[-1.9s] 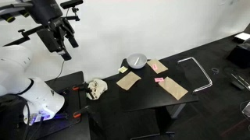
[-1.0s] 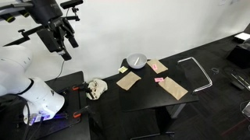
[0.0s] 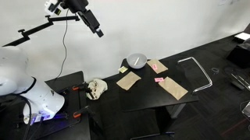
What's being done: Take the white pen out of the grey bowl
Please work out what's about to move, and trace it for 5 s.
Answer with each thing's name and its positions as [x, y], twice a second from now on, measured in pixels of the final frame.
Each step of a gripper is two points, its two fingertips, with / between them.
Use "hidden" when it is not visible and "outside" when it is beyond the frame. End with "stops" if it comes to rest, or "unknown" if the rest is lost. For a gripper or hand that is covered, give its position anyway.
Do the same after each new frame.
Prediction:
gripper: [102, 35]/[96, 32] [112, 30]/[101, 30] [116, 31]/[104, 32] [117, 31]/[105, 32] [119, 31]/[107, 32] [127, 33]/[114, 34] [132, 40]/[120, 41] [134, 45]/[122, 46] [134, 48]/[123, 48] [134, 49]/[123, 49] [137, 52]/[127, 52]

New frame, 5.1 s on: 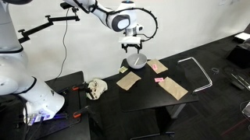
white pen: [136, 62] [136, 62] [136, 62] [136, 62] [137, 62] [138, 62] [138, 63] [137, 59] [136, 53] [138, 53] [142, 64]
gripper: [138, 53]/[127, 52] [140, 55]/[129, 55] [141, 57]/[131, 57] [142, 59]/[133, 58] [143, 60]/[135, 60] [142, 62]/[137, 61] [141, 61]/[139, 61] [140, 58]/[139, 58] [138, 50]/[137, 50] [143, 49]/[141, 49] [149, 62]/[148, 61]

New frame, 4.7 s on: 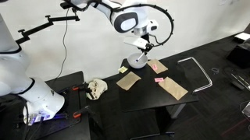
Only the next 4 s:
white pen: [141, 57] [143, 70] [144, 77] [145, 82] [144, 85] [144, 87] stops
gripper: [146, 54]/[145, 54] [151, 68]/[149, 68] [153, 76]/[152, 75] [154, 80]/[153, 79] [154, 85]/[153, 84] [152, 88]/[150, 85] [155, 86]/[150, 78] [154, 76]/[148, 67] [149, 68]/[143, 60]

